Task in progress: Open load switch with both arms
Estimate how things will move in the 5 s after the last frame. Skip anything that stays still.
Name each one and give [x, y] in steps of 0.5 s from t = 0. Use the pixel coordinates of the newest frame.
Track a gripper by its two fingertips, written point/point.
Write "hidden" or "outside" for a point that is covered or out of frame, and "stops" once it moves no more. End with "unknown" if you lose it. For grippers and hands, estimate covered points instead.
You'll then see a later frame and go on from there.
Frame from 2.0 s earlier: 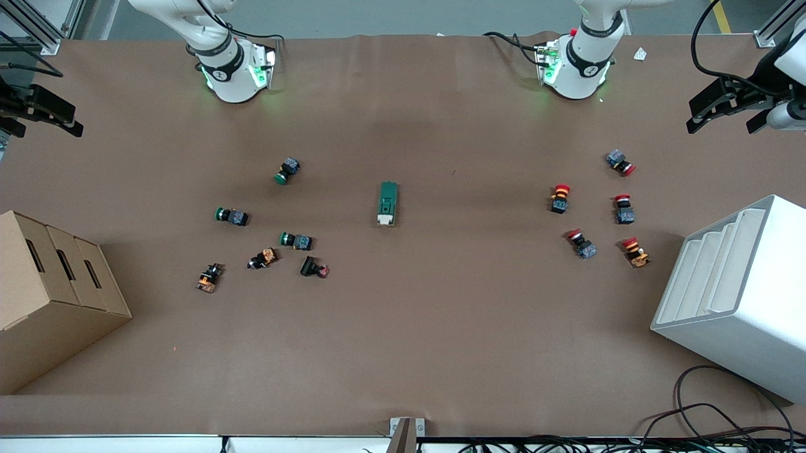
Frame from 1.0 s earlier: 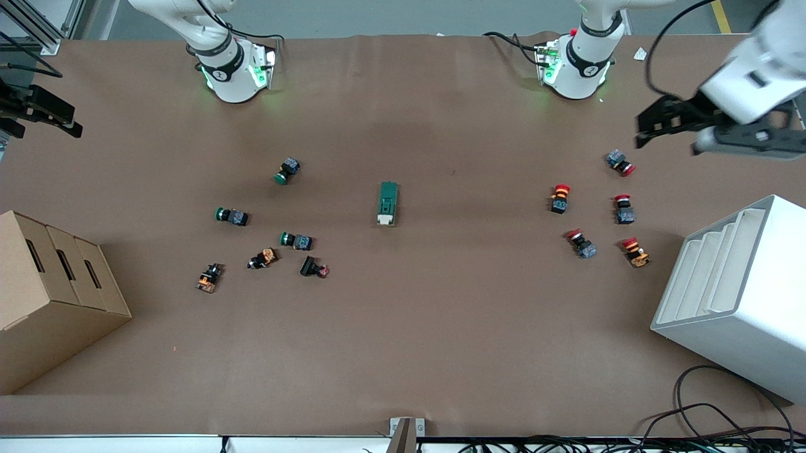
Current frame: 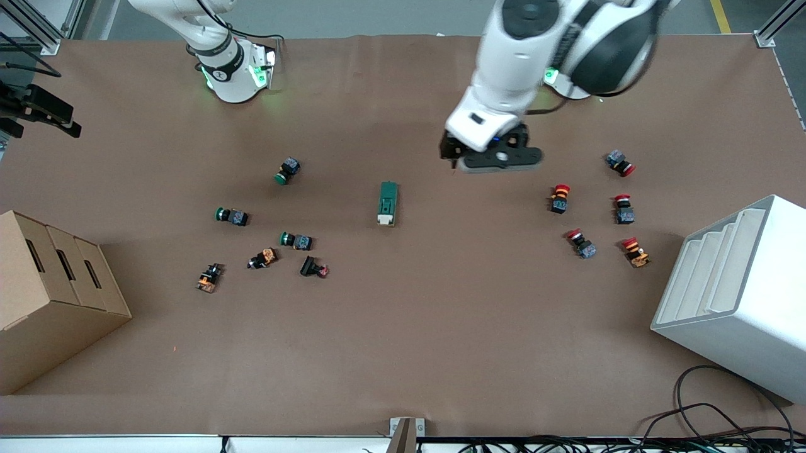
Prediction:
robot's left gripper: [455, 166]/[499, 163] [405, 160]/[445, 153] [378, 150]/[410, 138] [376, 134]/[406, 126] [372, 144]/[403, 142] [371, 160]/[401, 162] [376, 186]/[407, 189] stops
robot's right gripper: [23, 133]/[78, 132] [17, 132]/[73, 131] [13, 134]/[68, 134] [42, 162]/[92, 163] [143, 168]/[182, 190] [242, 191]/[269, 222] [339, 206]/[354, 237] [365, 207]/[376, 239] [377, 199]/[386, 231] [380, 188]/[390, 219] [375, 172]/[385, 203]

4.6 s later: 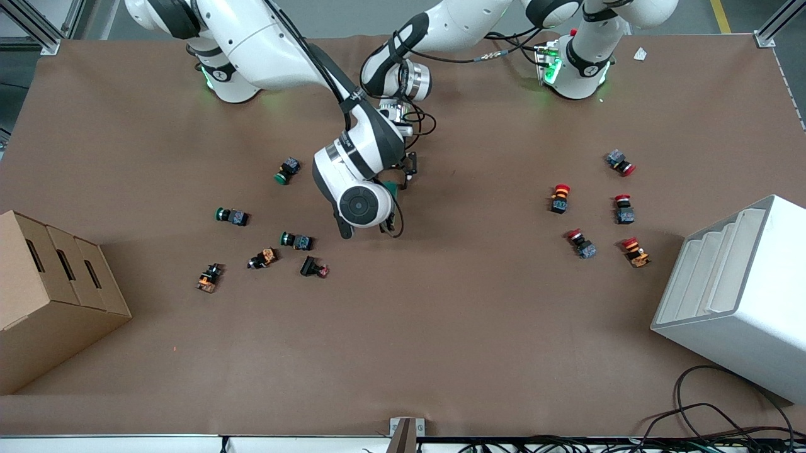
robot's left gripper: [374, 188]/[404, 189] [374, 188]/[404, 189] [374, 187]/[404, 189] [374, 187]/[404, 189] [374, 187]/[404, 189] [374, 187]/[404, 189] [374, 187]/[404, 189] [374, 187]/[404, 189] [375, 186]/[404, 187] [369, 170]/[399, 167] [361, 174]/[395, 165]
robot's right gripper: [379, 185]/[389, 217] [375, 170]/[385, 201] [374, 163]/[385, 194] [377, 159]/[388, 190] [377, 157]/[389, 187] [376, 156]/[387, 186] [377, 155]/[388, 185] [363, 169]/[377, 199] [283, 217]/[313, 241] [162, 234]/[205, 242] [73, 222]/[120, 222]

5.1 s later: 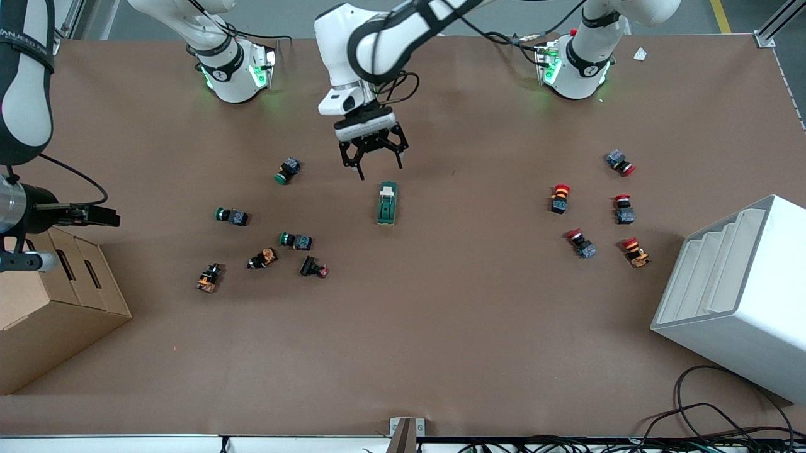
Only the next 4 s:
robot's left gripper: [364, 180]/[399, 169] [404, 206]/[445, 191] [498, 231]/[544, 216] [599, 216]/[653, 209] [662, 183]/[721, 180] [681, 163]/[739, 165] [675, 150]/[732, 153] stops
robot's right gripper: [69, 221]/[116, 221] [55, 215]/[105, 215] [51, 201]/[101, 201] [51, 176]/[102, 175] [40, 140]/[93, 139] stops

